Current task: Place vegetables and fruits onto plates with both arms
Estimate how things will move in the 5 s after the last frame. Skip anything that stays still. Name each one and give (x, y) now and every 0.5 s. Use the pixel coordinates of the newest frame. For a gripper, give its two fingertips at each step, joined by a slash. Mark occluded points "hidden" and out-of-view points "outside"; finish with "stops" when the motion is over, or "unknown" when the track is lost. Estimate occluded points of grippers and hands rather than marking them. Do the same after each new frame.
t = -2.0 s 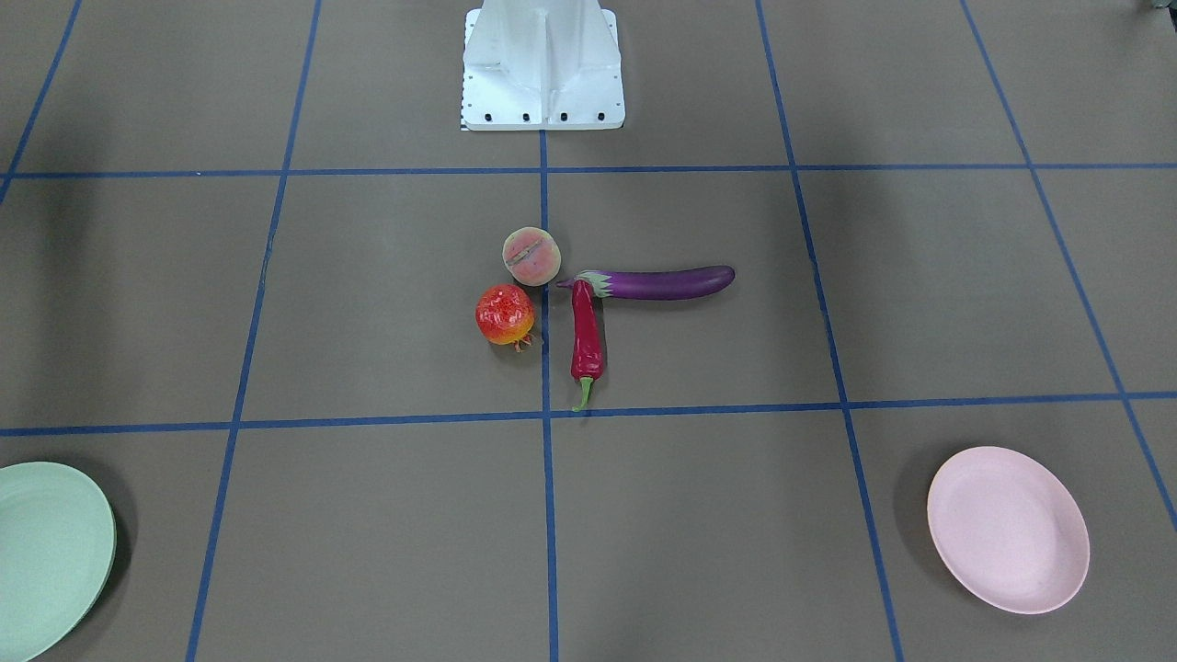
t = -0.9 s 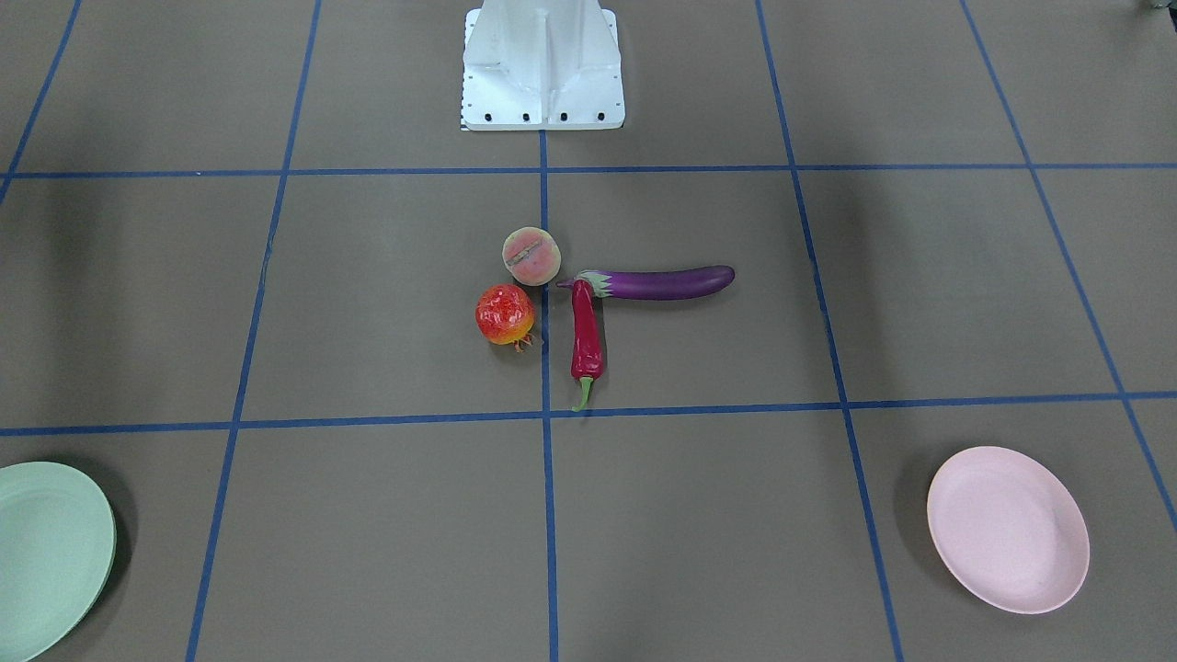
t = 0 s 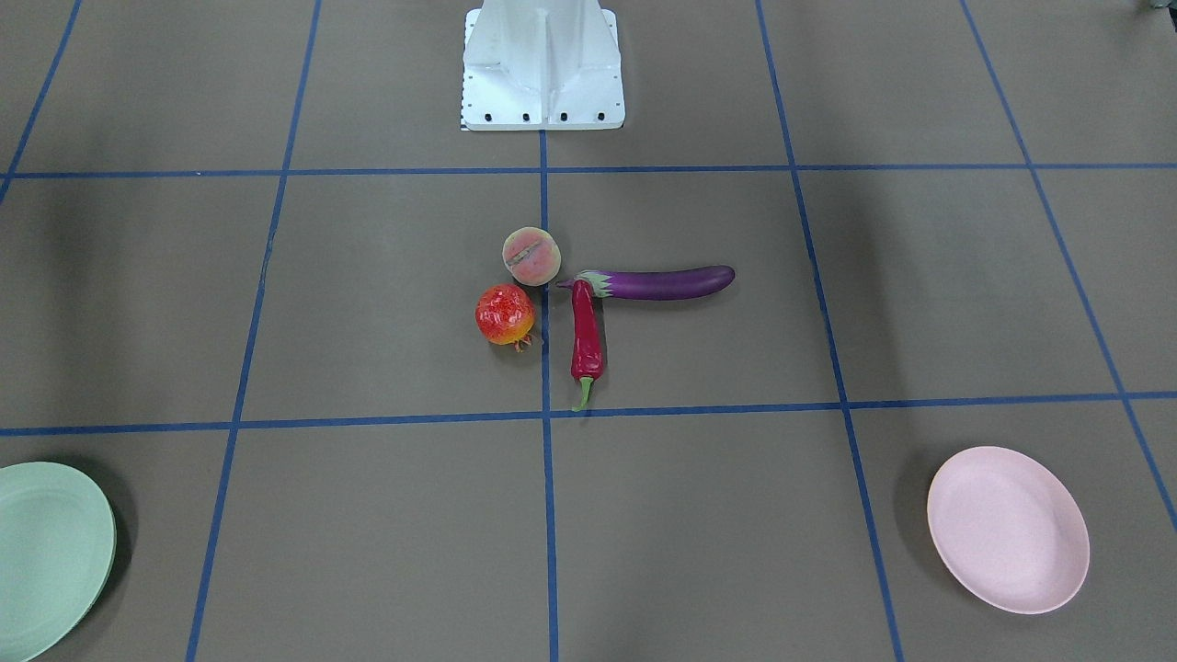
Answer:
red pomegranate: (506, 314) (506, 314) (506, 314) (506, 314) (506, 314) (506, 314) (499, 320) (462, 337) (310, 392) (230, 421) hidden
robot's right gripper: outside outside (252, 306)/(166, 332) (424, 283)/(349, 298) (513, 305)/(444, 313) (534, 322)/(470, 330) (532, 320)/(476, 328) (505, 340)/(446, 346) (376, 392)/(307, 404) (172, 422)/(94, 445) (18, 464)/outside

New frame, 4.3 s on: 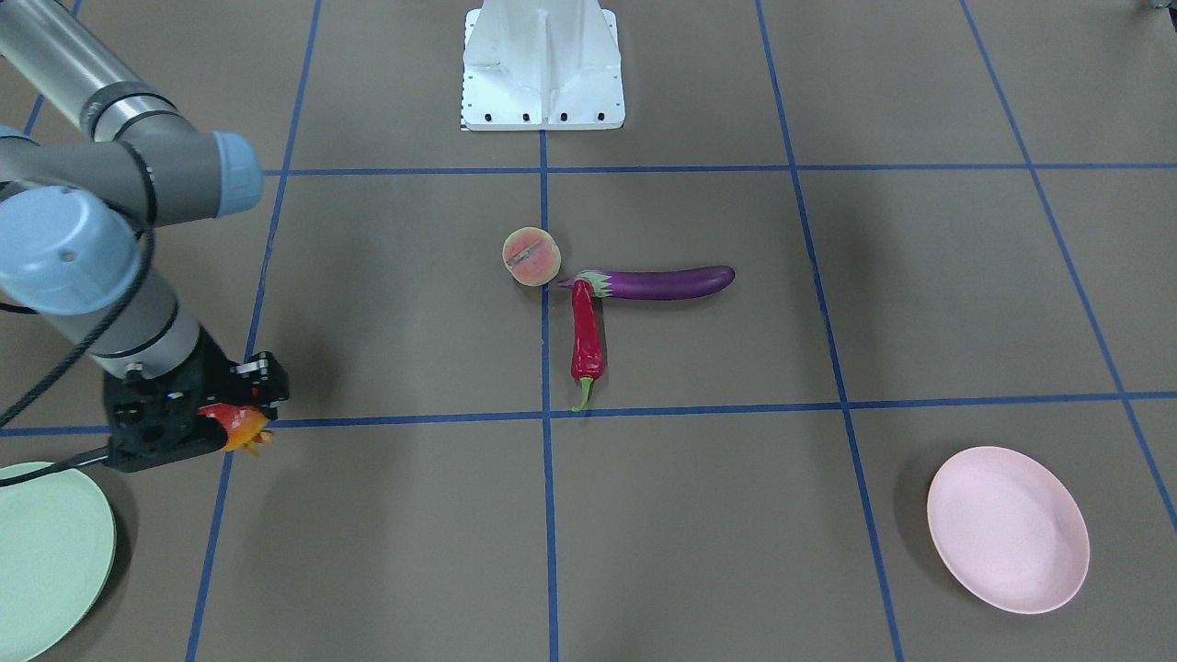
red pomegranate: (230, 421) hidden hidden hidden hidden hidden (28, 539) stops
robot's left gripper: outside outside outside outside outside outside (1052, 387)/(977, 377) (798, 384)/(727, 385) (666, 365)/(599, 372) (620, 340)/(560, 343) (609, 342)/(564, 343)
robot's right gripper: (272, 414)/(199, 432) (80, 436)/outside outside (1, 515)/outside (46, 531)/outside (49, 535)/outside (42, 533)/outside (43, 529)/outside stops

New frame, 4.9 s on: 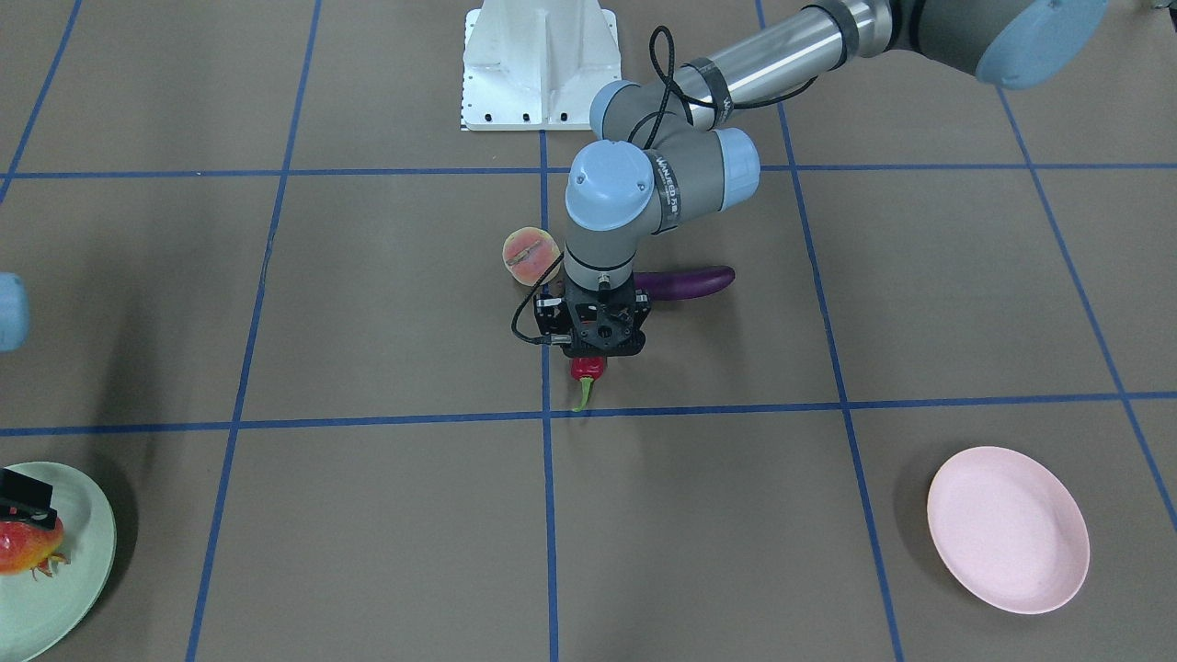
red chili pepper: (585, 340) (618, 368) (651, 395) (684, 423) (812, 454) (948, 485) (1052, 510) (1038, 515) stops
robot's left gripper: (609, 342)/(564, 343) (603, 342)/(571, 343) (605, 353)/(583, 353) (685, 411)/(660, 411) (857, 474)/(830, 471) (1031, 506)/(1003, 501) (1069, 514)/(1043, 509) (1086, 514)/(1024, 503) (1072, 508)/(994, 492) stops
robot's right gripper: (48, 523)/outside (48, 523)/outside (50, 521)/outside (73, 518)/outside (168, 496)/(86, 511) (290, 423)/(213, 431) (415, 338)/(338, 340) (492, 276)/(421, 276) (529, 224)/(463, 223) (545, 220)/(482, 218) (563, 242)/(503, 239)

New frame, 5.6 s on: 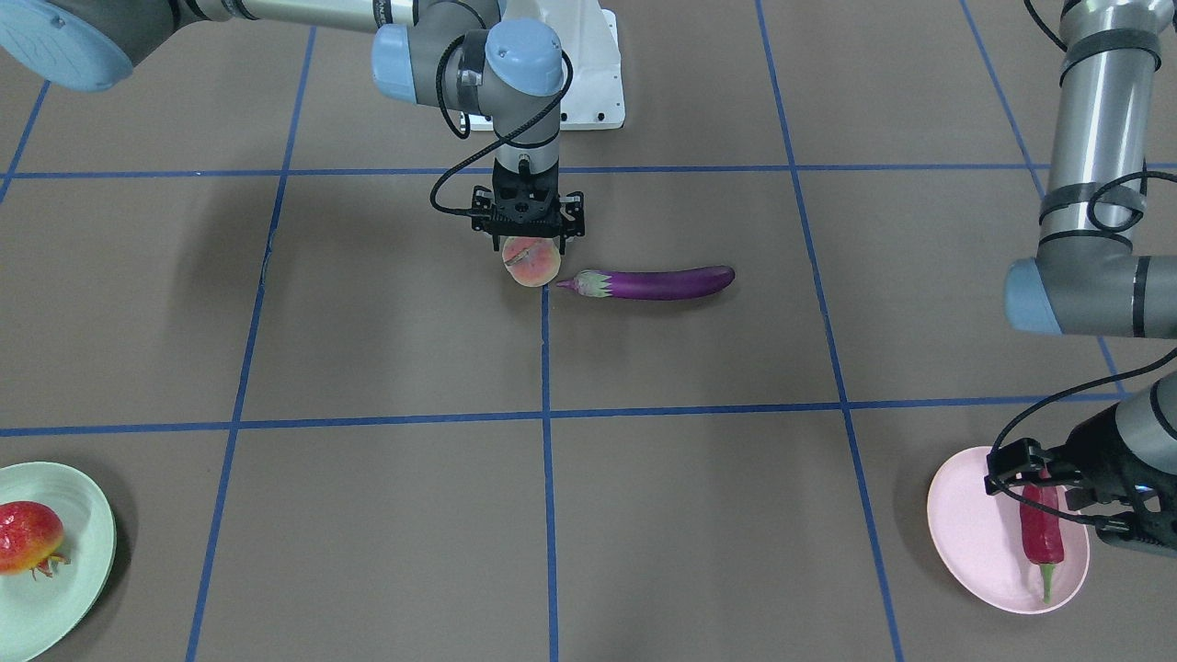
pink peach: (532, 256) (499, 298) (432, 361) (284, 475) (160, 548) (55, 591) (6, 612) stops
robot's left gripper: (1065, 504)/(988, 488) (1064, 504)/(988, 489) (1057, 504)/(981, 490) (981, 484)/(908, 479) (900, 453)/(829, 448) (879, 442)/(808, 436) (806, 399)/(739, 396) (690, 326)/(627, 318) (655, 290)/(596, 265) (697, 288)/(647, 248) (699, 284)/(656, 242)
robot's right gripper: (558, 252)/(498, 249) (543, 273)/(489, 270) (477, 347)/(413, 345) (336, 455)/(264, 462) (159, 542)/(80, 559) (50, 577)/outside (24, 585)/outside (3, 596)/outside stops

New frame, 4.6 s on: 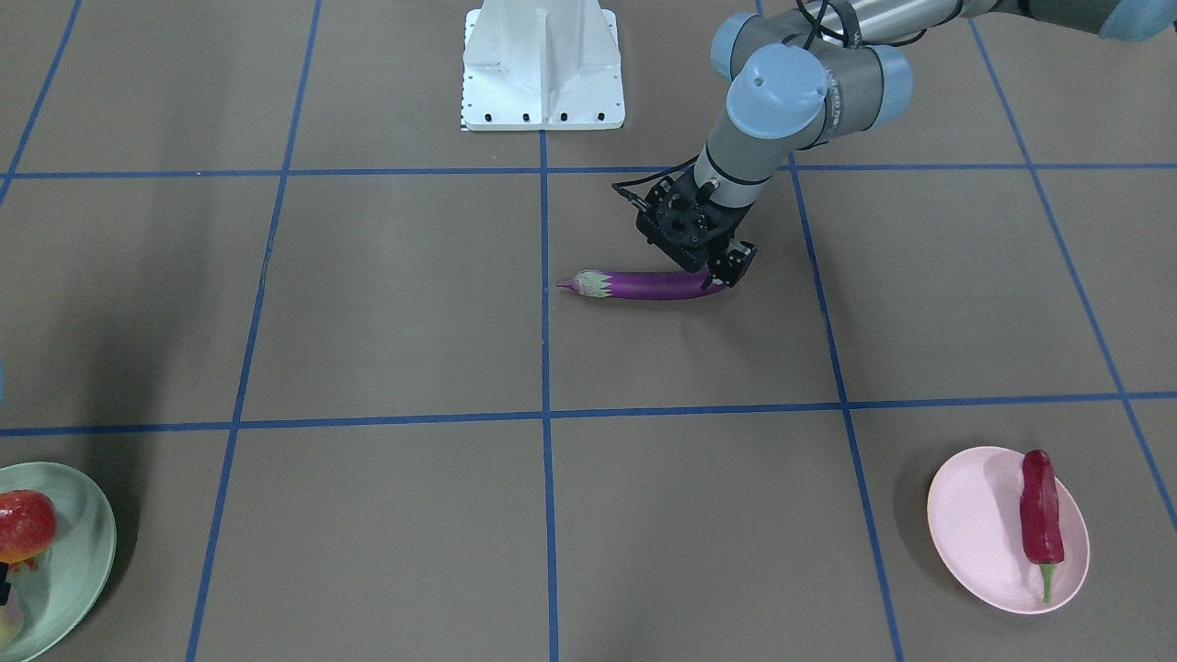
purple eggplant: (653, 283) (650, 287) (646, 290) (648, 296) (664, 308) (680, 321) (716, 345) (829, 415) (942, 486) (1035, 547) (1008, 554)
robot's left gripper: (701, 286)/(653, 245) (697, 285)/(655, 244) (693, 303)/(654, 262) (688, 305)/(651, 266) (669, 285)/(650, 268) (669, 278)/(649, 264) (733, 324)/(707, 317) (856, 413)/(831, 415) (1013, 498)/(986, 497) (1056, 532)/(1014, 531) (1079, 526)/(996, 521)
robot's right gripper: (1, 597)/outside outside outside outside outside (1, 592)/outside (5, 588)/outside (12, 582)/outside (18, 580)/outside (27, 580)/outside (8, 562)/outside

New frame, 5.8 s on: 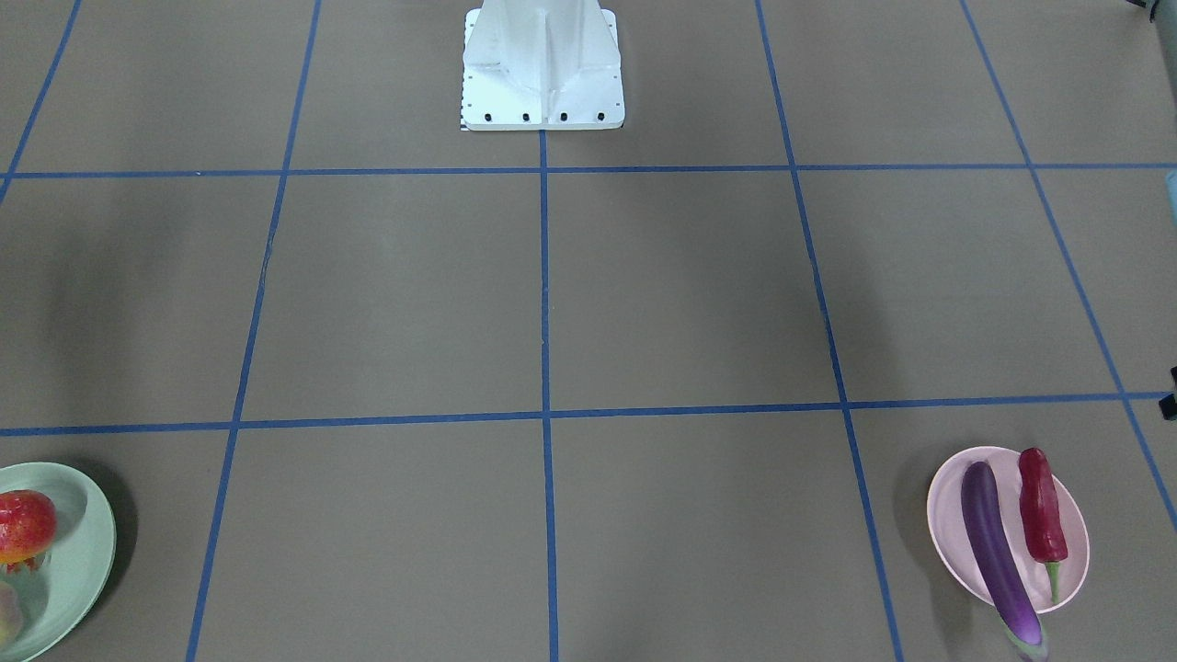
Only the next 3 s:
robot's left gripper: outside/(1166, 414) outside outside outside outside stops

